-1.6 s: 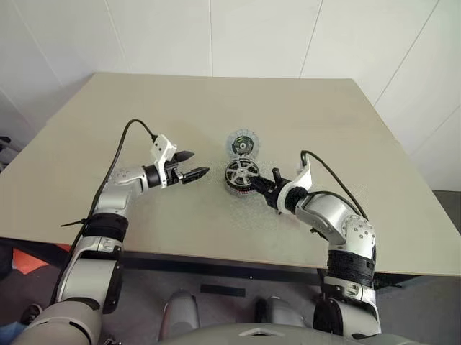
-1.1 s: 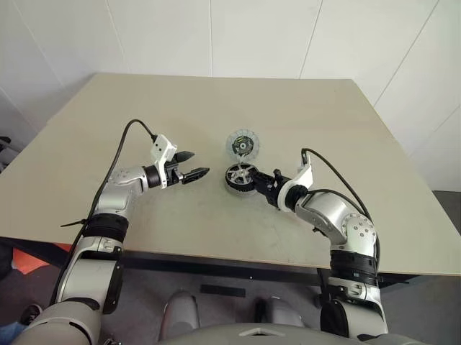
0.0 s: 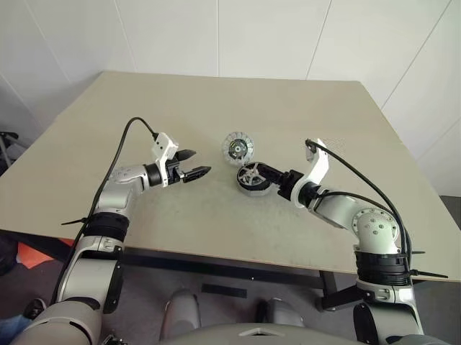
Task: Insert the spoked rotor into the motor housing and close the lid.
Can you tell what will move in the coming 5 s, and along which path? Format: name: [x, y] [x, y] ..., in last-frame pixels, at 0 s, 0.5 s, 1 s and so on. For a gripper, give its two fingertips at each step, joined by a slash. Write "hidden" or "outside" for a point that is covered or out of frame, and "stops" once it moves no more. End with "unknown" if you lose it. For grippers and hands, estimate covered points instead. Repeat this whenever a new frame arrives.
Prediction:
spoked rotor: [254, 176] [258, 176] [262, 176] [261, 177] [264, 170] [261, 167] [259, 176] stops
grey motor housing: [254, 180] [258, 180] [262, 180] [261, 180] [264, 174] [261, 171] [259, 179] stops
right gripper: [257, 166]/[259, 178] [261, 165]/[271, 169] [262, 160]/[280, 155] [254, 172]/[270, 164] [258, 168]/[268, 162] [258, 165]/[267, 159] [254, 168]/[264, 162] [253, 155]/[263, 151] [253, 160]/[262, 156] [252, 167]/[261, 164] [252, 170]/[260, 167]

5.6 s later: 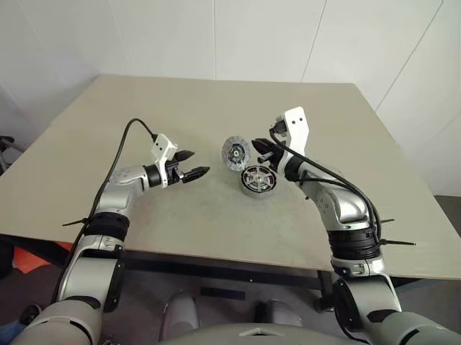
spoked rotor: [259, 179] [258, 178] [262, 179] [260, 179] [260, 178] [261, 177] [261, 176] [258, 175] [252, 171] [245, 167] [240, 170]
grey motor housing: [259, 182] [258, 181] [262, 182] [260, 182] [260, 181] [260, 180] [261, 178] [257, 177] [251, 175] [244, 173] [239, 174]
round grey motor lid: [236, 154] [236, 153] [233, 163] [230, 164] [232, 162] [237, 156] [241, 151] [241, 150] hidden hidden hidden
left gripper: [210, 167]/[194, 152] [209, 168]/[194, 153] [209, 168]/[194, 153] [213, 167]/[198, 152] [214, 168]/[199, 153] [214, 169]/[198, 154] [213, 170]/[197, 155] [211, 172]/[194, 157] [206, 175]/[190, 161] [202, 178]/[185, 164] [201, 178]/[184, 165]
right gripper: [251, 141]/[256, 139] [243, 176]/[255, 170] [265, 164]/[269, 159] [277, 186]/[281, 164] [272, 201]/[276, 175] [269, 197]/[273, 173] [266, 193]/[269, 171] [259, 187]/[263, 170] [247, 178]/[252, 170] [234, 168]/[242, 170] [222, 163]/[229, 166]

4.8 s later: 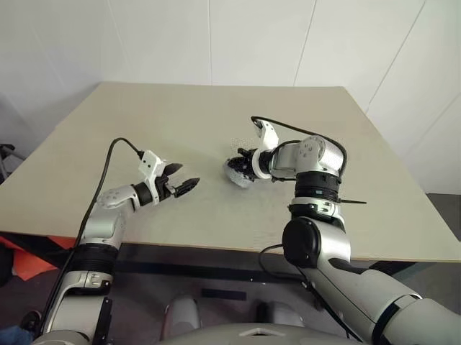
spoked rotor: [241, 166] [238, 175] [233, 175] [238, 175] [236, 175] [233, 175] [232, 175] [235, 173] [238, 171] [241, 174] [242, 175]
grey motor housing: [240, 172] [238, 178] [233, 178] [238, 178] [236, 178] [233, 178] [232, 178] [235, 175] [238, 173] [240, 176] [242, 178]
round grey motor lid: hidden [257, 148] [253, 146] [260, 149] [256, 149] [255, 148] [253, 148] [260, 150] [267, 151] [277, 161] [282, 171]
left gripper: [200, 178]/[183, 165] [202, 177]/[184, 164] [205, 175]/[187, 161] [207, 172]/[190, 159] [209, 172]/[192, 159] [208, 173]/[191, 159] [207, 174]/[190, 160] stops
right gripper: [227, 163]/[236, 170] [214, 163]/[219, 160] [210, 157]/[215, 155] [255, 178]/[259, 158] [261, 204]/[261, 176] [252, 199]/[252, 172] [248, 194]/[247, 171] [246, 189]/[246, 169] [244, 187]/[246, 169] [239, 187]/[247, 170] [243, 183]/[255, 167]

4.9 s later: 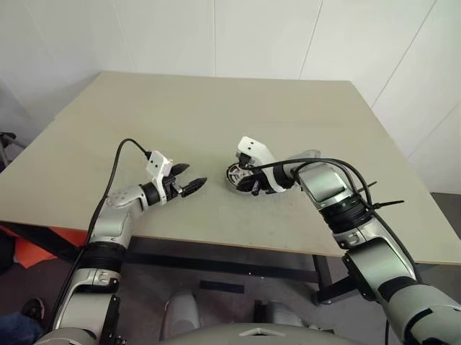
round grey motor lid: [282, 170] [282, 173] [282, 176] [278, 173] [255, 173] [247, 177] [244, 180] [243, 179] [244, 179] [245, 178] [244, 174]
left gripper: [207, 178]/[189, 165] [210, 175]/[194, 161] [214, 171]/[199, 157] [216, 170]/[201, 155] [209, 165]/[193, 151] [206, 163]/[190, 149] [208, 161]/[192, 147] stops
right gripper: [236, 188]/[247, 170] [273, 166]/[285, 154] [311, 144]/[322, 137] [287, 175]/[297, 163] [253, 165]/[263, 156] [240, 168]/[250, 160] [237, 172]/[247, 163] [235, 177]/[249, 163] [233, 183]/[250, 165] [233, 181]/[250, 165] [233, 176]/[250, 162]

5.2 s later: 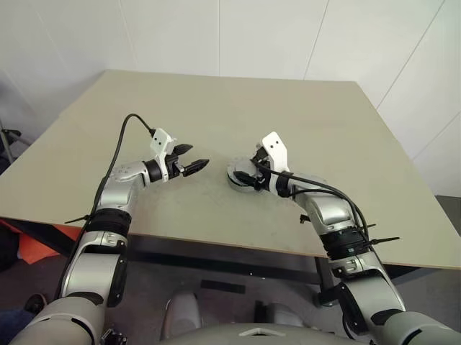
grey motor housing: [244, 177] [247, 178] [247, 178] [247, 178] [249, 178] [249, 179] [249, 179] [249, 179] [251, 179] stops
round grey motor lid: [244, 172] [247, 174] [247, 174] [247, 175] [249, 175] [249, 176] [249, 176] [249, 176] [251, 176] stops
left gripper: [210, 160]/[193, 146] [210, 160]/[193, 146] [209, 162]/[193, 148] [209, 163]/[192, 149] [220, 163]/[203, 152] [232, 151]/[226, 154] [236, 158]/[231, 160] [241, 164]/[236, 167] [243, 168]/[238, 171] stops
right gripper: [233, 172]/[251, 160] [236, 175]/[253, 161] [236, 175]/[252, 161] [236, 175]/[251, 162] [237, 177]/[252, 162] [238, 177]/[253, 163] [238, 177]/[253, 163] [238, 177]/[253, 164] [240, 176]/[255, 163] [251, 166]/[263, 158] [262, 156]/[272, 154]

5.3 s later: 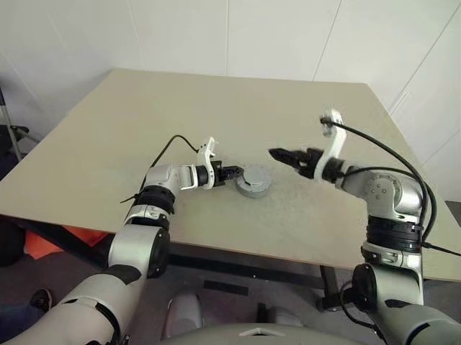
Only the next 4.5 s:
grey motor housing: [253, 182] [252, 181] [249, 179] [249, 177] [248, 162] [243, 142] [234, 132] [229, 132] stops
round grey motor lid: [254, 178] [252, 177] [249, 176] [249, 172] [248, 158] [243, 138] [234, 128] [229, 127] stops
left gripper: [243, 170]/[238, 173] [242, 170]/[237, 172] [239, 169]/[234, 172] [237, 169]/[233, 172] [229, 157]/[225, 160] [214, 143]/[210, 150] [206, 126]/[208, 142] [216, 117]/[219, 141] [223, 119]/[222, 141] [225, 120]/[222, 140]
right gripper: [269, 150]/[277, 151] [275, 174]/[282, 180] [250, 170]/[264, 187] [247, 167]/[259, 184] [248, 153]/[256, 169] [245, 132]/[251, 150] [237, 121]/[243, 140] [232, 121]/[238, 140] [230, 120]/[237, 139] [231, 116]/[238, 140]

